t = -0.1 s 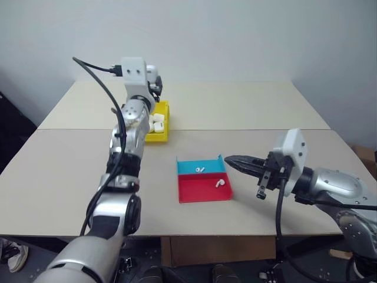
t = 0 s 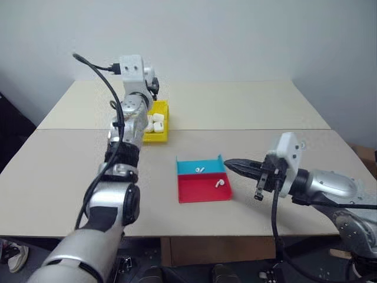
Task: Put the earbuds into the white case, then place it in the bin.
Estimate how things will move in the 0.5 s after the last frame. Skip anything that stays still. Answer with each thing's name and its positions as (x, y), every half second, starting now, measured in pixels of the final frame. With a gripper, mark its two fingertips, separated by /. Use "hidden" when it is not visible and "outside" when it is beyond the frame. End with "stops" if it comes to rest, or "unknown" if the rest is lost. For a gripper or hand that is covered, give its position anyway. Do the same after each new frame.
left gripper: (142, 88)/(148, 88) (142, 112)/(149, 112)
right gripper: (224, 161)/(224, 163) (226, 170)/(226, 172)

